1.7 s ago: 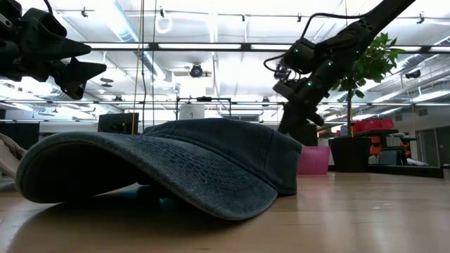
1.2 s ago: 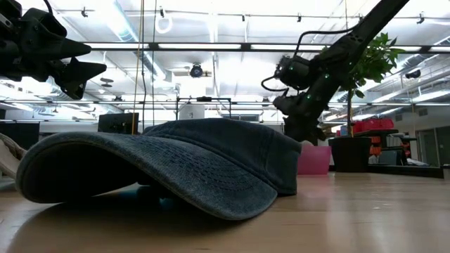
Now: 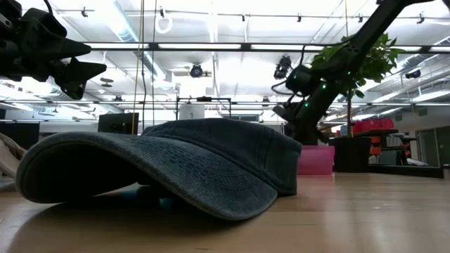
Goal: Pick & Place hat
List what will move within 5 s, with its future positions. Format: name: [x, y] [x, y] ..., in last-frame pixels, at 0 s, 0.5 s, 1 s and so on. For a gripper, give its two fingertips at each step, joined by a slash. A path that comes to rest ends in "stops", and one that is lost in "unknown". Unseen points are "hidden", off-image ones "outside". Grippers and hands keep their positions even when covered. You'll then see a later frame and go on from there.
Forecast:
robot's left gripper: [104, 68]/[89, 52] [104, 68]/[89, 52] [104, 68]/[89, 52] [104, 68]/[89, 52] [108, 56]/[93, 42] [97, 1]/outside outside outside outside outside outside
robot's right gripper: [285, 154]/[285, 154] [283, 152]/[283, 152] [274, 102]/[274, 102] [267, 54]/[267, 54] [273, 1]/[273, 2] outside outside outside outside [348, 1]/[348, 1] [346, 4]/[346, 4]

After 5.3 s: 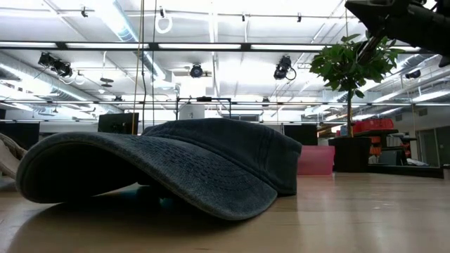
beige visor: [3, 156] [3, 156] [3, 156] [6, 154] [103, 103] hidden hidden hidden hidden hidden hidden
robot's left gripper: outside [19, 68]/outside [17, 128]/outside [22, 157]/[5, 160] [93, 82]/[92, 82] outside outside outside outside outside outside
robot's right gripper: [345, 5]/[345, 5] [344, 8]/[344, 8] [343, 10]/[343, 10] [341, 13]/[341, 13] [341, 11]/[341, 11] outside/[348, 1] outside outside/[347, 4] outside outside outside

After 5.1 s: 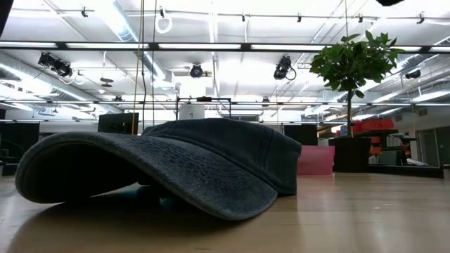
beige visor: hidden hidden hidden hidden hidden [268, 65] [264, 95] [263, 103] [262, 107] [274, 123] [279, 128]
robot's right gripper: outside outside outside outside [274, 1]/[274, 1] [261, 47]/[261, 47] [255, 78]/[255, 78] [249, 94]/[249, 94] [247, 102]/[247, 102] [266, 116]/[266, 116] [271, 120]/[272, 121]

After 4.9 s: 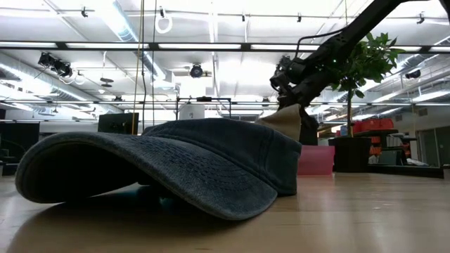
beige visor: [278, 128] [280, 131] [280, 132] [280, 132] [285, 143] stops
robot's right gripper: [272, 122]/[273, 122] [279, 113]/[288, 125] [285, 98]/[296, 111] [259, 100]/[259, 100] [268, 138]/[268, 138] [273, 143]/[273, 143] [258, 118]/[258, 118] [252, 143]/[252, 143] [248, 116]/[248, 116] [239, 61]/[239, 61] [232, 40]/[234, 47]

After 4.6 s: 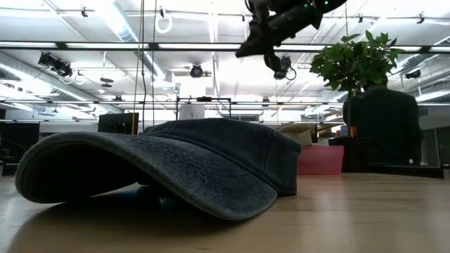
blue denim visor: [159, 167] [159, 167] [159, 167] [152, 169] [142, 171] [131, 173] [136, 154] [151, 119] [166, 84] [172, 73] [197, 91]
robot's right gripper: [236, 53]/[237, 54] [235, 45]/[237, 54] [259, 69]/[265, 101] [257, 118]/[268, 153] [227, 145]/[244, 186] [230, 192]/[235, 199] [206, 137]/[206, 137] [180, 52]/[180, 52] [173, 22]/[173, 22] [182, 20]/[182, 20] [198, 48]/[198, 48]

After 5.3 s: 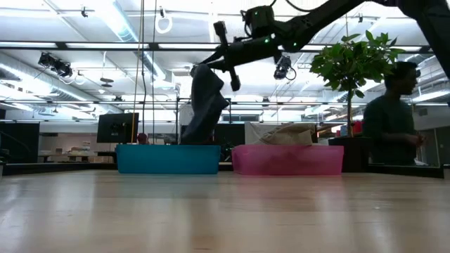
blue denim visor: [204, 108] [188, 119] [172, 129] [169, 138] [175, 144] [181, 147] [183, 152] [184, 156] stops
robot's right gripper: [200, 62]/[200, 62] [188, 82]/[188, 82] [165, 84]/[165, 84] [167, 115]/[167, 115] [188, 121]/[188, 122] [184, 111]/[188, 116] [189, 107]/[198, 119] [202, 108]/[205, 111] [188, 89]/[188, 90] [198, 35]/[198, 36] outside

